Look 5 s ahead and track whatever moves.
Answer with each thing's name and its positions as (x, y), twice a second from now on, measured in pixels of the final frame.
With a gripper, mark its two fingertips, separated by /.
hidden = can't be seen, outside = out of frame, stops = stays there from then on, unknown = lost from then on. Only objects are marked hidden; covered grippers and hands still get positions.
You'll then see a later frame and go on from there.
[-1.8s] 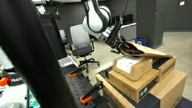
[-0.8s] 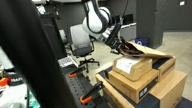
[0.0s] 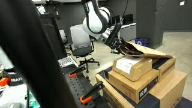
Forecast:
gripper: (128, 50)/(125, 54) (128, 50)/(125, 54) (127, 51)/(126, 53) (127, 51)/(127, 51) stops

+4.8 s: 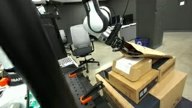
clear plastic package with dark parts: (133, 53) (133, 53) (132, 53) (132, 53) (131, 54) stops
brown paper envelope: (143, 51) (143, 51) (142, 51) (142, 52) (141, 52) (139, 53) stops
small cardboard box with white label: (132, 67) (131, 67) (131, 67) (131, 68) (131, 69) (131, 70) stops
gripper: (127, 51)/(127, 51) (126, 50)/(126, 50) (126, 50)/(126, 50) (125, 50)/(125, 50) (122, 51)/(122, 51) (121, 49)/(121, 49) stops

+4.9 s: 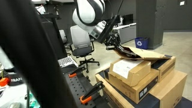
clear plastic package with dark parts: (130, 53) (130, 53) (130, 52) (130, 52) (129, 52) (129, 52) (128, 51) (128, 50) stops
gripper: (122, 49)/(122, 50) (123, 49)/(122, 49) (123, 48)/(123, 48) (122, 48)/(122, 48) (122, 48)/(122, 48) (121, 47)/(121, 47) (119, 46)/(119, 47) (118, 45)/(118, 45) (120, 41)/(120, 42) (122, 41)/(122, 41) (122, 44)/(122, 44)

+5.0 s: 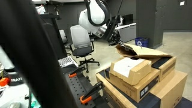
gripper: (122, 44)/(122, 44) (120, 47)/(120, 48) (120, 44)/(119, 44) (120, 44)/(119, 44) (119, 41)/(119, 41) (119, 41)/(119, 42) (118, 42)/(118, 42) (119, 41)/(119, 41) (118, 41)/(118, 41) (119, 39)/(118, 39) (119, 38)/(119, 38)

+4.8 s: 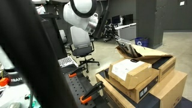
gripper: (119, 38)/(118, 39) (119, 38)/(119, 38) (119, 39)/(118, 39) (119, 38)/(119, 38) (119, 37)/(119, 37) (119, 37)/(119, 37) (119, 36)/(119, 36) (119, 35)/(119, 36) (119, 35)/(118, 35) (119, 33)/(119, 33) (120, 32)/(120, 32)

